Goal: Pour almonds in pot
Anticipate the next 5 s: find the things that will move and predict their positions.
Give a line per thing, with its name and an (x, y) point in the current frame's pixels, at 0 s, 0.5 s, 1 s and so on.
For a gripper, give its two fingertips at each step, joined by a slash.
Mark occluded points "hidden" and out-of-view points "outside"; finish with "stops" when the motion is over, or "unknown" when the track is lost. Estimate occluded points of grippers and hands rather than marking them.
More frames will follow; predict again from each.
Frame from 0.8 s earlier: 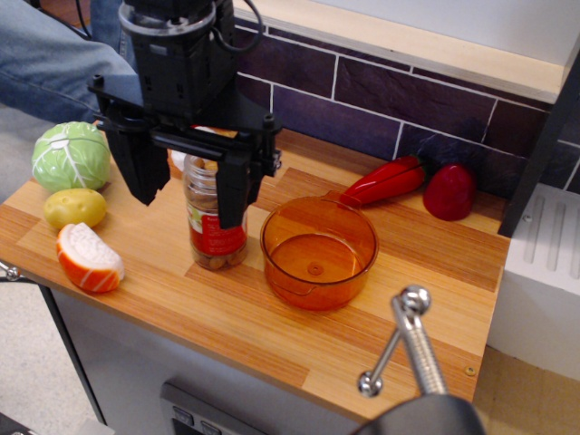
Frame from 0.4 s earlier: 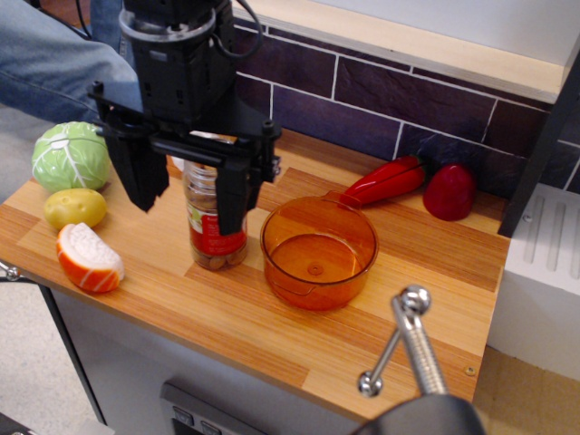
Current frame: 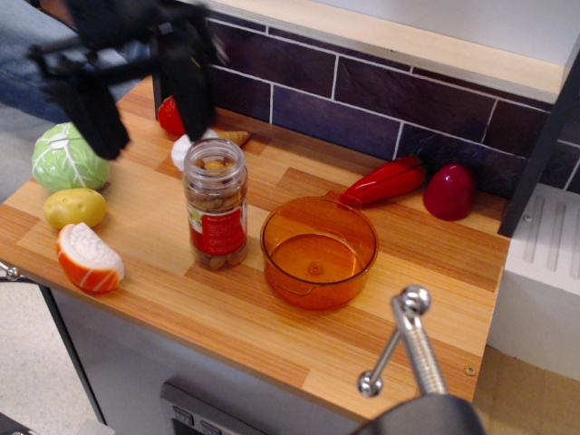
clear almond jar with red label: (217, 208) (217, 208) (217, 208) (217, 208) (221, 212) (234, 216) (249, 181) (263, 137) (278, 115) (296, 128) (313, 152)
black robot gripper: (112, 158)/(198, 137) (101, 138)/(173, 105) (107, 137)/(166, 98) (146, 184)/(197, 142) (178, 223)/(227, 179) (203, 239)/(247, 199) (220, 203)/(263, 167) (237, 158)/(280, 124) (252, 132)/(296, 100) (267, 137)/(310, 110) (285, 160)/(326, 135)

